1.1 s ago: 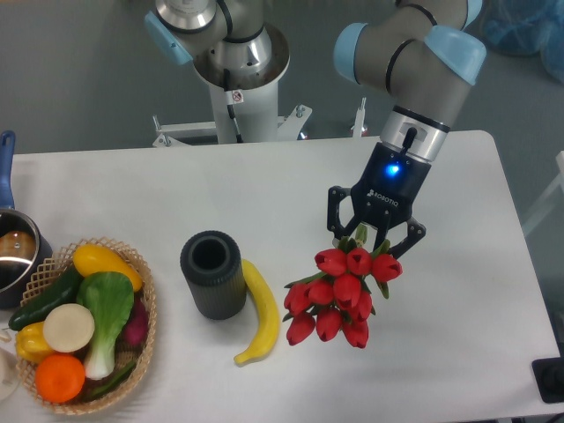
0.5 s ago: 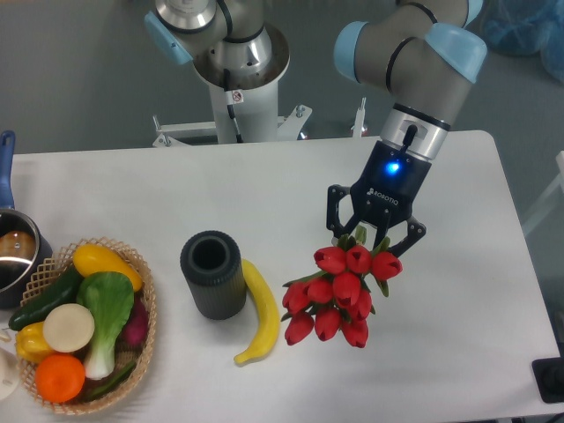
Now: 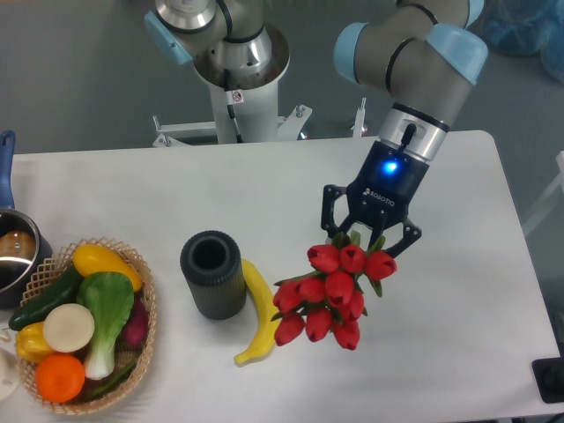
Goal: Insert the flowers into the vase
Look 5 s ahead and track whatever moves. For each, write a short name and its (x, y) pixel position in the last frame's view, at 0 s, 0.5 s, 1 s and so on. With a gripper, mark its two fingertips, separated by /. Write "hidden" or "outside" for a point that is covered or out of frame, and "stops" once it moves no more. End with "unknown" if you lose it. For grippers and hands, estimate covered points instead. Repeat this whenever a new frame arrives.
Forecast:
red tulip bouquet: (332, 287) (290, 271) (246, 229) (211, 189) (190, 171) (171, 174) (167, 184) (173, 199) (179, 214) (186, 227) (188, 235)
gripper: (358, 279)/(330, 264) (314, 276)/(288, 256) (271, 254)/(246, 230) (235, 222)/(214, 197) (208, 205)/(188, 179) (193, 207)/(175, 182) (191, 217)/(173, 192) (192, 230)/(175, 205) (200, 237)/(183, 213) (209, 249)/(192, 226) (211, 254)/(194, 231)

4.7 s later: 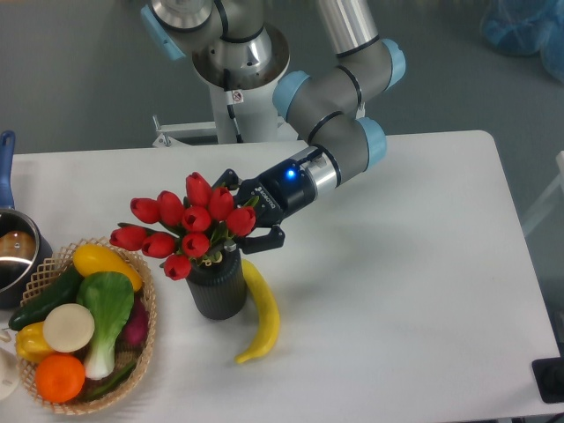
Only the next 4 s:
red tulip bouquet: (188, 232) (188, 237) (189, 245) (190, 246) (190, 242) stops
gripper: (211, 251)/(193, 228) (210, 255)/(193, 232) (210, 257)/(192, 233) (213, 259)/(192, 231) (226, 263)/(192, 219) (237, 267)/(203, 225) (265, 252)/(228, 215) (360, 199)/(311, 179) (406, 163)/(358, 149)

